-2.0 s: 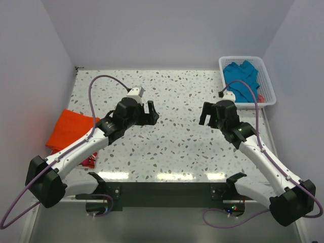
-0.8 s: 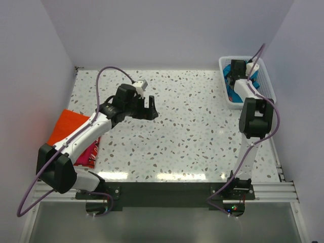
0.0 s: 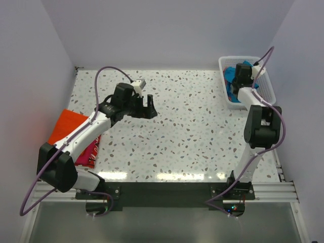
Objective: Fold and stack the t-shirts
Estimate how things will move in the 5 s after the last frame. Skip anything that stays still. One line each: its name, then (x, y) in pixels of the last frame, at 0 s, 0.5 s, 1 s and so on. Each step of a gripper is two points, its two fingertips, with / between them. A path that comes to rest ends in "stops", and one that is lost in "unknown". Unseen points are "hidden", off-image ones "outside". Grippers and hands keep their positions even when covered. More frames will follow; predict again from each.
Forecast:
teal t-shirt: (241, 82) (236, 79) (198, 83) (164, 95) (166, 123) (166, 124) (166, 124) (166, 124) (166, 123) (169, 120) (178, 114)
robot's left gripper: (142, 112)/(157, 114) (142, 111)/(156, 114) (136, 110)/(150, 111) (132, 116)/(146, 116) (126, 139)/(136, 136) (119, 146)/(127, 142) (125, 143)/(128, 142) (128, 140)/(128, 140) (127, 136)/(127, 136) (117, 118)/(117, 118) (101, 95)/(101, 95)
robot's right gripper: (241, 82)/(242, 82) (235, 59)/(235, 59) (196, 23)/(196, 23) (186, 34)/(186, 34) (207, 106)/(220, 111) (198, 108)/(212, 113) (187, 99)/(200, 101) (187, 100)/(195, 101) (193, 103)/(193, 103) (209, 86)/(209, 86) (241, 77)/(241, 77)

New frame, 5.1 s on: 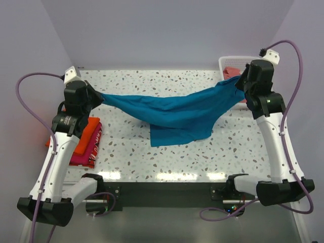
teal t-shirt: (179, 113) (175, 112) (171, 111) (163, 112) (166, 109) (166, 109) (164, 106) (161, 107) (156, 113) (158, 112) (160, 90)
robot's left gripper: (100, 93)/(100, 93) (96, 91)/(96, 91) (104, 79)/(104, 79) (103, 76)/(103, 76) (105, 81)/(105, 81) (105, 82)/(105, 82) (106, 84)/(106, 84) (103, 93)/(103, 93) (90, 80)/(90, 80) (98, 72)/(98, 72) (115, 44)/(115, 44)
robot's right gripper: (242, 78)/(242, 78) (240, 68)/(240, 68) (198, 61)/(210, 65) (172, 112)/(181, 111) (146, 144)/(156, 140) (142, 143)/(152, 139) (167, 138)/(167, 138) (204, 121)/(204, 121) (226, 94)/(226, 94) (202, 73)/(202, 73) (206, 39)/(206, 39)

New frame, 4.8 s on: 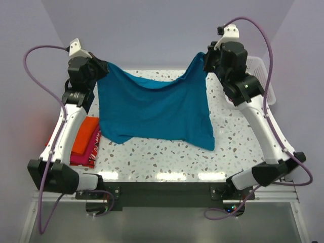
teal t-shirt: (156, 108) (163, 69) (167, 69) (171, 69) (172, 83) (166, 96) (161, 58) (166, 70) (171, 104) (171, 112) (172, 111)
robot's left gripper: (106, 62)/(106, 62) (111, 18)/(111, 18) (106, 27)/(106, 27) (106, 39)/(106, 39) (96, 53)/(96, 53) (99, 34)/(99, 34) (103, 7)/(103, 7) (108, 61)/(108, 61) (117, 121)/(117, 121) (113, 129)/(113, 129) (115, 121)/(115, 121)
robot's right gripper: (205, 56)/(205, 56) (210, 23)/(210, 23) (217, 29)/(217, 29) (220, 49)/(220, 49) (247, 60)/(247, 60) (228, 33)/(228, 33) (217, 10)/(217, 10) (218, 62)/(218, 62) (215, 131)/(215, 131) (214, 130)/(214, 130) (211, 113)/(211, 113)

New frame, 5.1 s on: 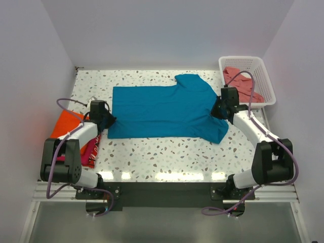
robot's left gripper: (115, 120)/(115, 120) (116, 116)/(116, 116) (110, 116)/(118, 109) (109, 135)/(115, 129) (110, 135)/(115, 129) (112, 132)/(112, 132) (109, 133)/(109, 132) (106, 136)/(109, 133) (105, 108)/(115, 101) (109, 87)/(119, 83) (110, 89)/(119, 86)
robot's right gripper: (211, 114)/(211, 114) (212, 108)/(212, 108) (206, 102)/(219, 106) (211, 124)/(223, 129) (212, 135)/(221, 140) (216, 138)/(218, 139) (221, 137)/(221, 137) (219, 138)/(225, 141) (208, 93)/(218, 97) (198, 80)/(207, 82) (194, 79)/(202, 80)

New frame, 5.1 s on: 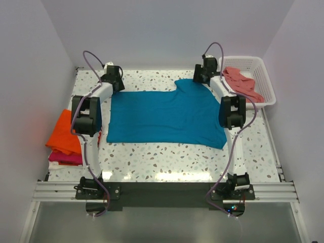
robot's right gripper: (194, 79)/(201, 80) (194, 80)/(198, 81) (196, 80)/(196, 80) (197, 80)/(197, 80) (198, 76)/(198, 76) (198, 78)/(198, 78) (199, 79)/(199, 79) (199, 79)/(199, 79) (199, 81)/(199, 81) (199, 80)/(199, 80) (201, 74)/(201, 74)

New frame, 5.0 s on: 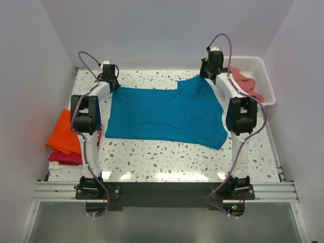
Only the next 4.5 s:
teal t-shirt: (170, 113) (168, 114) (167, 118) (167, 122) stops
robot's left gripper: (114, 86)/(114, 86) (112, 87)/(112, 87) (108, 93)/(108, 93) (106, 104)/(106, 104) (106, 119)/(108, 116) (113, 112)/(120, 106) (134, 114)/(141, 111) (135, 116)/(141, 114) stops
robot's right gripper: (201, 73)/(201, 73) (205, 79)/(205, 79) (208, 92)/(208, 92) (210, 107)/(210, 107) (211, 120)/(211, 121) (202, 113)/(209, 116) (184, 104)/(190, 105) (184, 107)/(189, 108) (186, 107)/(186, 107) (183, 107)/(187, 108)

